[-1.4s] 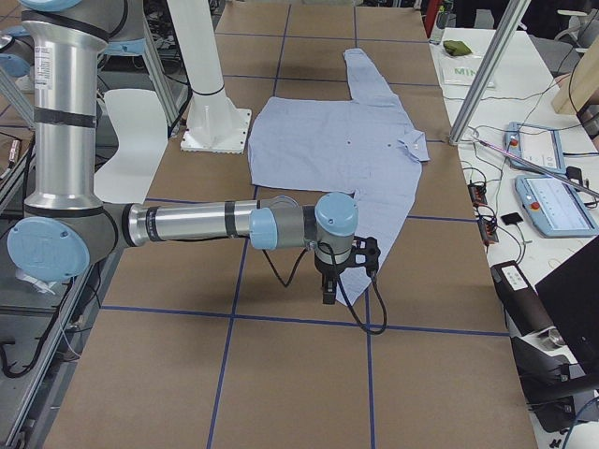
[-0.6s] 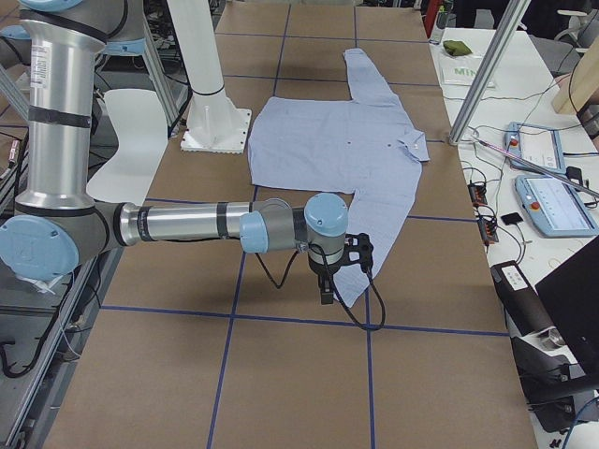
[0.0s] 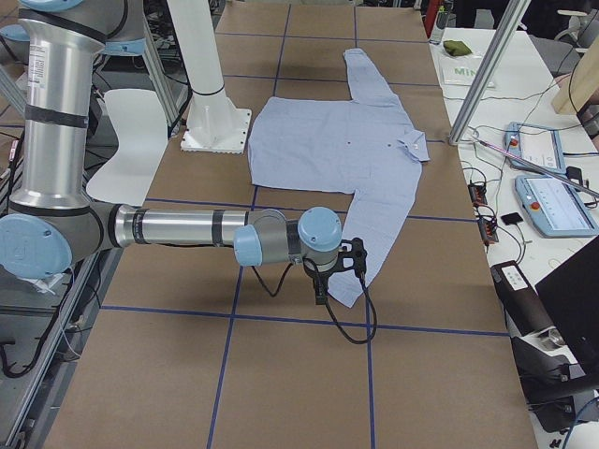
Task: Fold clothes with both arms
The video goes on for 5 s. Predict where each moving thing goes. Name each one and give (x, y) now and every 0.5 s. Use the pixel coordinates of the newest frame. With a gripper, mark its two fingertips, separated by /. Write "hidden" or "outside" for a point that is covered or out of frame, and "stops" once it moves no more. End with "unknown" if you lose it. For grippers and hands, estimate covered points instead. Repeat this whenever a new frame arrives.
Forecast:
robot's right gripper: (318, 264)/(321, 296) (319, 261)/(323, 292) (338, 262)/(336, 292) (349, 267)/(341, 292) (342, 272)/(333, 296) (339, 272)/(330, 294) (333, 282)/(329, 291) (333, 274)/(333, 274) (363, 218)/(363, 218) (378, 149)/(378, 149) (381, 111)/(381, 111)

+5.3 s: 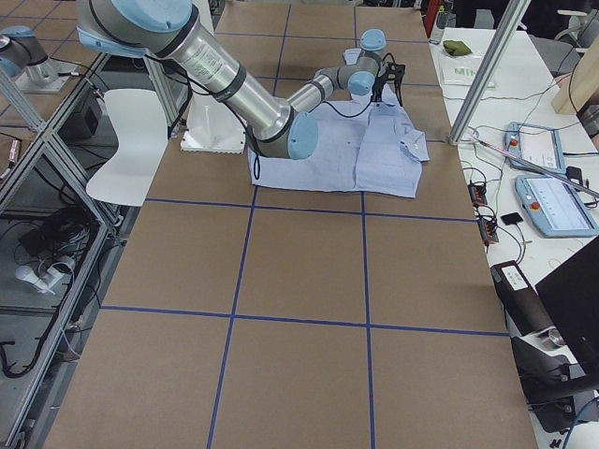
robot's left gripper: outside/(350, 2) outside/(350, 2) outside/(350, 2) outside/(349, 3) (353, 8)/(350, 15) (351, 28)/(352, 34) (345, 44)/(346, 49) (344, 49)/(345, 52) (347, 51)/(348, 54) (347, 53)/(347, 54) (358, 52)/(358, 52)
robot's right gripper: (379, 102)/(379, 102) (375, 100)/(374, 100) (371, 98)/(371, 98) (365, 94)/(363, 103) (367, 93)/(363, 111) (377, 121)/(372, 141) (383, 142)/(380, 164) (382, 148)/(379, 170) stops

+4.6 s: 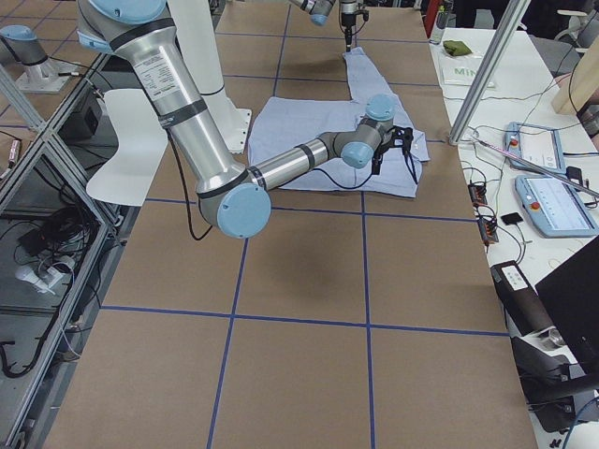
robot's left gripper: (348, 53)/(348, 53) (363, 52)/(363, 52) (379, 78)/(379, 78) (381, 110)/(381, 110) (370, 129)/(370, 129) (361, 139)/(361, 139) (357, 144)/(360, 146) (348, 132)/(355, 135) (336, 95)/(339, 98) (337, 80)/(340, 83) (337, 79)/(341, 83)
robot's right gripper: (379, 151)/(376, 172) (381, 153)/(378, 175) (386, 169)/(384, 192) (387, 176)/(387, 201) (387, 178)/(387, 203) (386, 181)/(385, 205) (385, 182)/(384, 206) (378, 173)/(376, 196) (344, 157)/(336, 178) (294, 160)/(280, 176) (267, 166)/(252, 180)

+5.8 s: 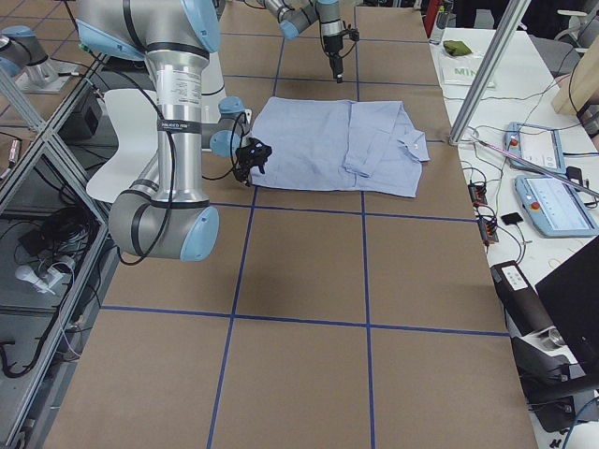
robot's left gripper: (336, 80)/(339, 84) (336, 80)/(339, 85) (336, 80)/(339, 84) (329, 74)/(333, 78) (301, 82)/(305, 88) (280, 92)/(284, 98) (274, 94)/(278, 100) (272, 96)/(276, 102) (272, 97)/(275, 102) (273, 99)/(274, 101) (273, 97)/(273, 97)

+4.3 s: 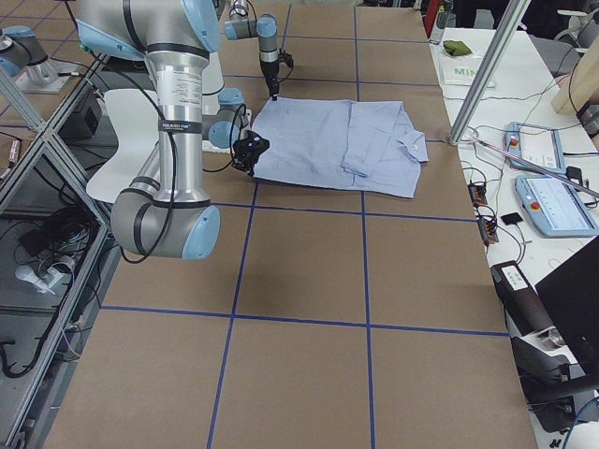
light blue long-sleeved shirt: (341, 145) (341, 144) (342, 143) (343, 142) (350, 142) (357, 142) (364, 143) (370, 144) (375, 146) stops
robot's left gripper: (272, 98)/(275, 102) (273, 99)/(274, 99) (271, 90)/(271, 90) (277, 81)/(277, 81) (301, 71)/(301, 71) (315, 64)/(315, 64) (339, 67)/(340, 67) (364, 75)/(364, 75) (382, 84)/(382, 84) (394, 89)/(394, 89) (398, 89)/(398, 89)
robot's right gripper: (252, 176)/(252, 176) (252, 176)/(252, 176) (256, 174)/(256, 174) (270, 165)/(270, 165) (293, 154)/(293, 155) (308, 141)/(307, 141) (334, 143)/(334, 144) (367, 159)/(367, 159) (384, 166)/(383, 166) (392, 171)/(391, 171) (401, 175)/(400, 176)

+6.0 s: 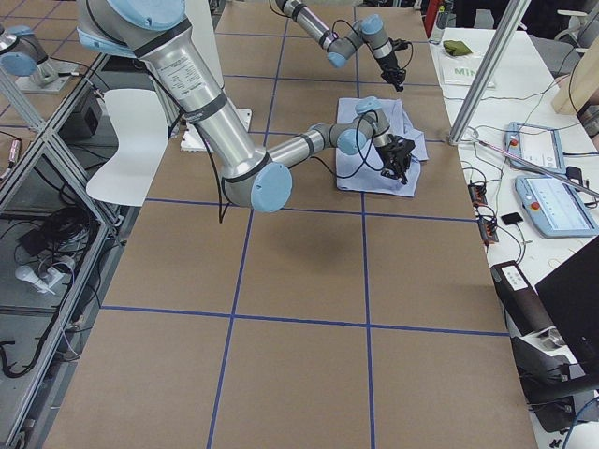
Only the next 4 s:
light blue long-sleeved shirt: (379, 147) (379, 147) (379, 147) (379, 147) (379, 147) (379, 147) (378, 146) (356, 152) (323, 161)
robot's left gripper: (400, 91)/(401, 91) (399, 89)/(405, 89) (397, 84)/(402, 83) (395, 82)/(400, 82) (394, 82)/(398, 82) (393, 82)/(398, 82) (393, 82)/(398, 82) (392, 81)/(396, 81) (376, 84)/(380, 83)
robot's right gripper: (405, 183)/(405, 184) (410, 175)/(402, 182) (383, 167)/(375, 175) (357, 178)/(347, 187) (349, 182)/(338, 191) (347, 184)/(338, 191) (342, 185)/(342, 185) (311, 173)/(310, 173) (255, 170)/(254, 170)

